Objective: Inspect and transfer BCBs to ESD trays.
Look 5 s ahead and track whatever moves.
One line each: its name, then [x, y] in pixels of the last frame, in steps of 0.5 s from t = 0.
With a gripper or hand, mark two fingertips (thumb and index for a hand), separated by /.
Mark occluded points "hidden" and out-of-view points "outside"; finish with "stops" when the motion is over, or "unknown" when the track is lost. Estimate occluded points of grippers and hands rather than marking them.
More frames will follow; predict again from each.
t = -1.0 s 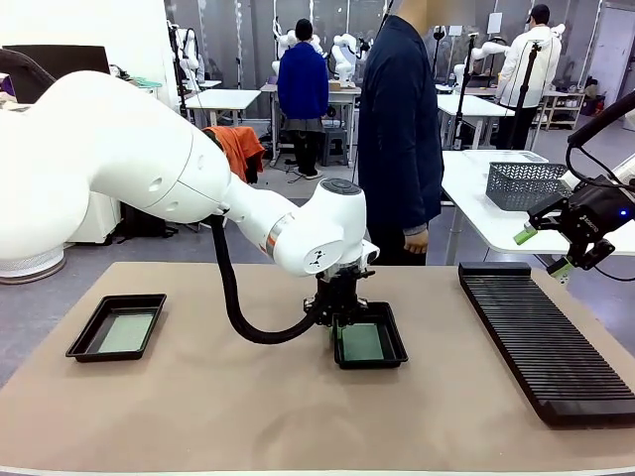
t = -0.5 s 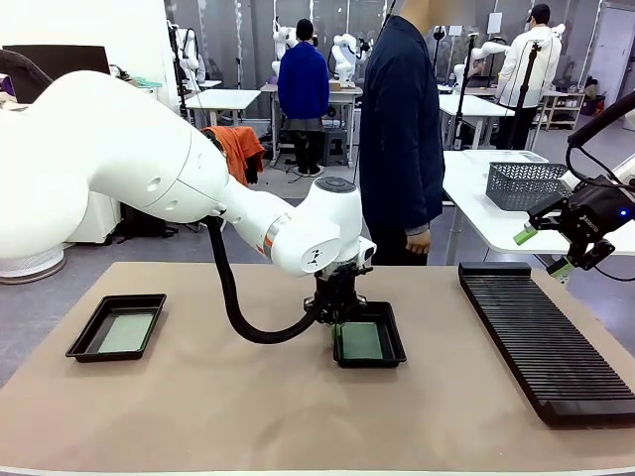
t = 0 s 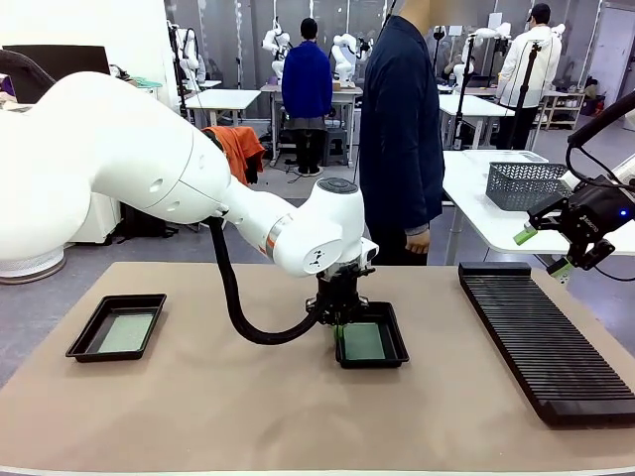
black tray with green circuit board: [370, 335] [356, 323] [321, 310] [251, 300] [211, 305] [205, 319] [199, 329] stops
human hand: [428, 249]/[423, 252] [428, 248]/[424, 251] [428, 248]/[423, 251] [428, 243]/[423, 246] [430, 238]/[425, 241] [431, 236]/[426, 239] [431, 235]/[426, 238] [429, 235]/[423, 238] stops
robot's left gripper: [340, 334]/[338, 334] [332, 321]/[331, 321] [298, 310]/[297, 310] [228, 297]/[227, 298] [189, 302]/[188, 302] [179, 320]/[178, 320] [176, 327]/[175, 327] [183, 324]/[167, 327] [191, 312]/[157, 315] [191, 291]/[149, 289] [186, 286]/[143, 283]

